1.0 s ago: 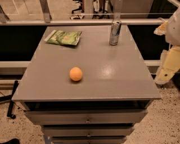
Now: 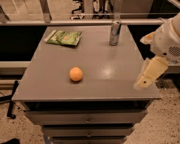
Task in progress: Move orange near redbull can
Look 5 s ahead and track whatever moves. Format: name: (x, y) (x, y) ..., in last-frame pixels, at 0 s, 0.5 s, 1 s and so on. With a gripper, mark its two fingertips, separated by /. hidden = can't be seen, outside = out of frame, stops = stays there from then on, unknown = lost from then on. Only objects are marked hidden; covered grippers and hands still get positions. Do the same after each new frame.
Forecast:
orange: (76, 74) (76, 74) (76, 74) (76, 74) (76, 74) (76, 74) (76, 74) (76, 74) (77, 72) (84, 67) (94, 59)
robot gripper: (137, 87)/(141, 41) (118, 89)/(126, 44) (116, 88)/(125, 43) (105, 87)/(118, 44) (87, 84)/(103, 45) (74, 83)/(93, 47) (69, 85)/(87, 54) (68, 83)/(82, 60) (71, 76)/(78, 64) (77, 70)/(84, 59) (87, 63)/(95, 51)

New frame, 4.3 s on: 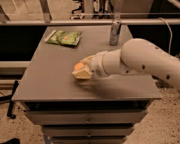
orange: (80, 69) (90, 62) (101, 54) (112, 44) (119, 38) (121, 39) (122, 40) stops
robot gripper: (73, 73)/(81, 62) (84, 65)/(91, 54) (94, 57)/(102, 46) (106, 47)/(114, 37) (114, 41)/(121, 32) (116, 42)/(124, 34) (116, 42)/(124, 35) (115, 43)/(125, 35) (114, 45)/(128, 34) (112, 47)/(132, 32) (118, 49)/(138, 30)

